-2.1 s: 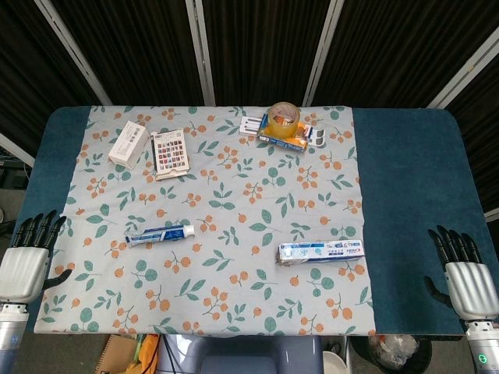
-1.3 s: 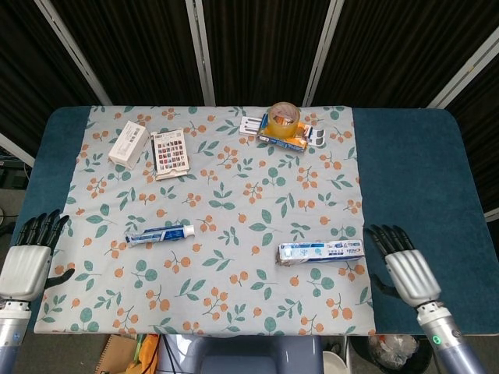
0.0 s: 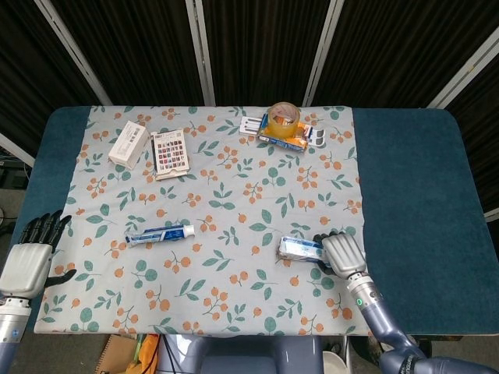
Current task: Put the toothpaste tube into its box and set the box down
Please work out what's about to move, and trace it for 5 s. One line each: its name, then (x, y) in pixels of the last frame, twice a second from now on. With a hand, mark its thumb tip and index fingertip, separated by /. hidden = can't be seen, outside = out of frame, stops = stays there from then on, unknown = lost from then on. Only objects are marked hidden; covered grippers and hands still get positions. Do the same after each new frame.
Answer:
blue and white toothpaste tube: (160, 235) (160, 235) (160, 235) (160, 235) (160, 235) (160, 235) (161, 237) (160, 219) (182, 188) (226, 179) (260, 183)
blue and white toothpaste box: (320, 252) (327, 246) (342, 243) (350, 240) (352, 239) (354, 237) (362, 233) (368, 229) (364, 231) (355, 233) (349, 231)
left robot hand: (76, 270)/(71, 216) (82, 264)/(83, 220) (122, 242)/(127, 212) (154, 234)/(159, 210) (160, 240)/(165, 212) (155, 245)/(160, 218) (157, 246)/(163, 225) (157, 228)/(164, 207) (181, 196)/(192, 178) (230, 189)/(244, 173) (265, 193)/(279, 178)
right robot hand: (319, 262)/(314, 238) (324, 256)/(321, 233) (339, 252)/(337, 229) (346, 249)/(346, 226) (348, 249)/(348, 225) (350, 247)/(350, 223) (356, 243)/(357, 218) (361, 240)/(363, 215) (357, 241)/(359, 216) (350, 245)/(352, 219) (345, 242)/(349, 217)

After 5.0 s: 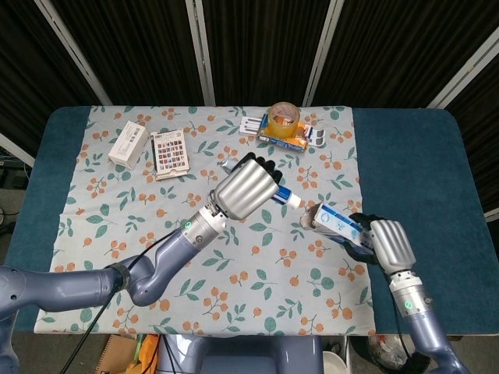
blue and white toothpaste tube: (260, 183) (265, 182) (266, 184) (271, 185) (284, 187) (308, 187) (327, 172) (349, 153) (384, 138) (445, 155) (476, 189)
blue and white toothpaste box: (349, 231) (340, 224) (339, 222) (341, 220) (341, 220) (346, 218) (345, 213) (348, 209) (373, 198) (405, 196) (413, 202)
left robot hand: (265, 193)/(279, 178) (270, 193)/(284, 178) (272, 195)/(286, 182) (277, 197)/(290, 183) (292, 201)/(305, 187) (318, 205)/(335, 192) (352, 202)/(388, 168) (372, 205)/(416, 165) (345, 193)/(387, 154) (226, 171)/(257, 130) (105, 185)/(123, 143)
right robot hand: (345, 242)/(349, 217) (335, 237)/(340, 211) (332, 235)/(339, 208) (333, 234)/(343, 207) (333, 235)/(344, 207) (335, 228)/(351, 201) (338, 220)/(356, 196) (344, 221)/(363, 195) (363, 207)/(389, 188) (396, 201)/(421, 190) (402, 207)/(428, 203)

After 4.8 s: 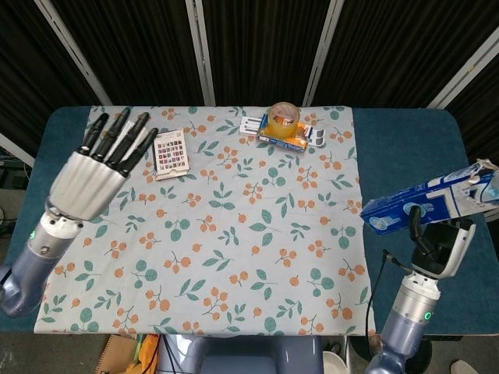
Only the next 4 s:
blue and white toothpaste tube: (487, 189) (463, 189) (456, 185) (457, 182) hidden hidden hidden hidden hidden
blue and white toothpaste box: (425, 203) (401, 202) (399, 204) (405, 204) (411, 204) (413, 204) (396, 209) (337, 248) (302, 254)
left robot hand: (129, 171)/(156, 129) (81, 205)/(90, 163) (82, 236)/(90, 194) (83, 247)/(91, 205) (82, 247)/(90, 205) stops
right robot hand: (416, 208)/(439, 204) (389, 207)/(417, 202) (388, 211)/(416, 200) (394, 212)/(422, 199) (400, 213)/(428, 200) (401, 213)/(429, 201) (388, 217)/(413, 197) (330, 255)/(342, 229) (303, 268)/(303, 227)

